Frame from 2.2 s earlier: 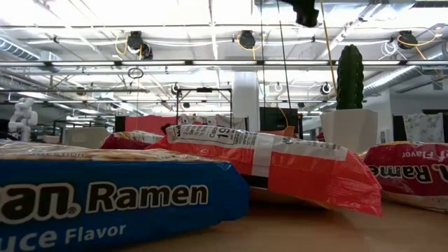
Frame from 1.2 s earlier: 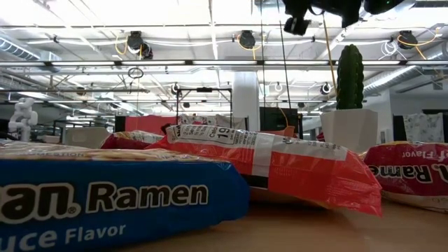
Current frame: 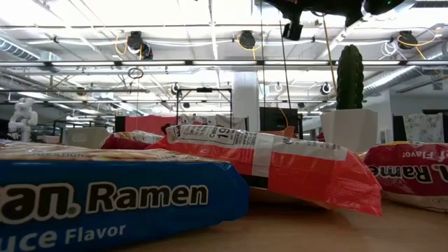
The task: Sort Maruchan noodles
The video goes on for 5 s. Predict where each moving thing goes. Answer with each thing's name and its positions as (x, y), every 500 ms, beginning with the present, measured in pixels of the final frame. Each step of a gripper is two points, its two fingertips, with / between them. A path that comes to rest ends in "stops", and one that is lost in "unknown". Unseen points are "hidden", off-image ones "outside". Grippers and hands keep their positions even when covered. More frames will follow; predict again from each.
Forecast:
robot's left gripper: outside (217, 3)/outside (186, 44)/(195, 37) (191, 39)/(200, 30) (168, 54)/(175, 46) (144, 49)/(149, 39) (133, 42)/(135, 30) (138, 43)/(140, 32) (159, 50)/(163, 40) (175, 52)/(178, 43) (166, 46)/(169, 34)

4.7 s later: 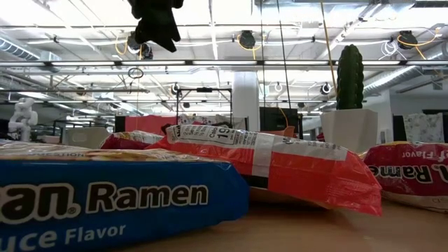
orange-red ramen packet: hidden hidden hidden hidden hidden hidden hidden (59, 127) (99, 64) (147, 3) (186, 14)
robot's left gripper: (174, 51)/(177, 40) (141, 56)/(144, 42) (12, 71)/outside outside outside outside outside (31, 128)/(31, 128) (87, 52)/(87, 52) (142, 8)/(142, 8) (182, 21)/(182, 21)
robot's right gripper: outside outside outside outside outside outside outside/(293, 8) outside/(276, 9) outside outside outside/(238, 14)

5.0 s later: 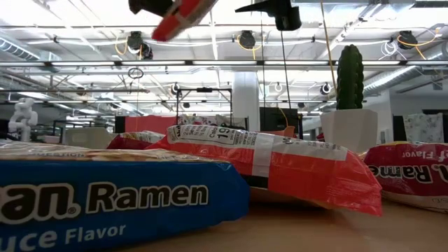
orange-red ramen packet: (186, 14) (194, 43) (200, 46) (200, 39) (200, 31) (202, 30) (206, 38) (209, 41) (210, 34) (211, 27) (232, 22)
robot's left gripper: (182, 21)/(182, 21) (190, 45)/(190, 45) (194, 47)/(194, 47) (195, 44)/(195, 44) (194, 34)/(194, 34) (195, 37)/(195, 37) (194, 47)/(194, 47) (199, 42)/(199, 42) (203, 38)/(203, 38) (203, 31)/(203, 31) (203, 28)/(203, 27)
robot's right gripper: outside/(238, 14) (230, 3)/(239, 33) (233, 16)/(241, 43) (228, 18)/(240, 44) (224, 17)/(234, 39) (221, 10)/(231, 34) (222, 31)/(231, 54) (222, 28)/(225, 41) (219, 13)/(225, 36) (222, 17)/(226, 33) (226, 17)/(230, 31)

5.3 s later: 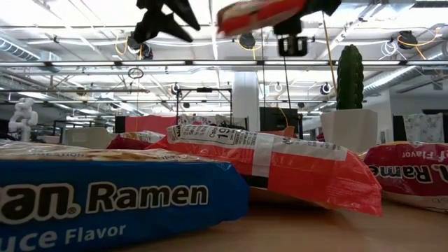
orange-red ramen packet: (262, 14) (370, 2) (398, 0) hidden (446, 11) hidden hidden hidden hidden hidden hidden
robot's left gripper: (191, 41)/(197, 30) (178, 79)/(187, 70) (178, 75)/(185, 61) (146, 47)/(150, 24) (95, 46)/(93, 21) (95, 48)/(94, 25) (115, 55)/(118, 36) (147, 75)/(153, 62) (137, 93)/(142, 80) (128, 114)/(121, 106) (120, 135)/(103, 128)
robot's right gripper: (265, 2)/(267, 18) outside outside outside outside outside outside outside outside outside outside

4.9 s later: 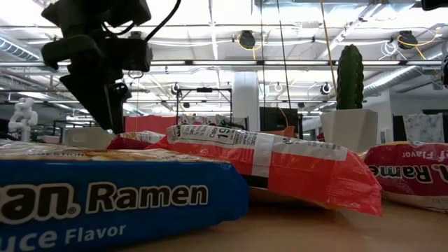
dark red ramen packet: (150, 147) (150, 147) (150, 147) (159, 146) (172, 145) (194, 129) (216, 82) (229, 44) (235, 25) (242, 6) (242, 16)
robot's left gripper: (119, 133)/(107, 127) (116, 148)/(95, 145) (122, 155)/(100, 157) (132, 165)/(114, 168) (137, 167)/(132, 168) (172, 126)/(172, 126) (201, 66)/(201, 66) (215, 35)/(215, 35) (218, 23)/(218, 23) (220, 4)/(220, 3) (221, 4)/(221, 4)
robot's right gripper: outside outside outside outside outside outside/(300, 9) outside/(295, 16) outside/(289, 19) outside/(267, 0) outside outside/(247, 8)

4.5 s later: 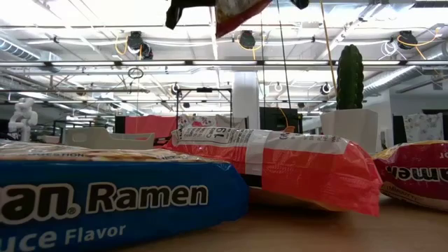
dark red ramen packet: (242, 6) (242, 16) (241, 25) (248, 42) (258, 65) (255, 79) (249, 91) (258, 100) (268, 109) (273, 119) (271, 124)
robot's left gripper: (220, 4)/(220, 3) (221, 4)/(221, 4) (220, 13)/(220, 12) (210, 28)/(215, 22) (180, 69)/(187, 63) (155, 81)/(160, 75) (144, 78)/(150, 71) (137, 73)/(143, 65) (135, 71)/(143, 64) (135, 70)/(144, 62) (132, 68)/(140, 59)
robot's right gripper: outside outside/(247, 8) (242, 6)/(245, 15) (250, 24)/(252, 32) (260, 54)/(262, 59) (253, 56)/(258, 61) (246, 81)/(252, 84) (257, 88)/(263, 89) (264, 97)/(270, 97) (264, 102)/(270, 102) (264, 106)/(270, 106)

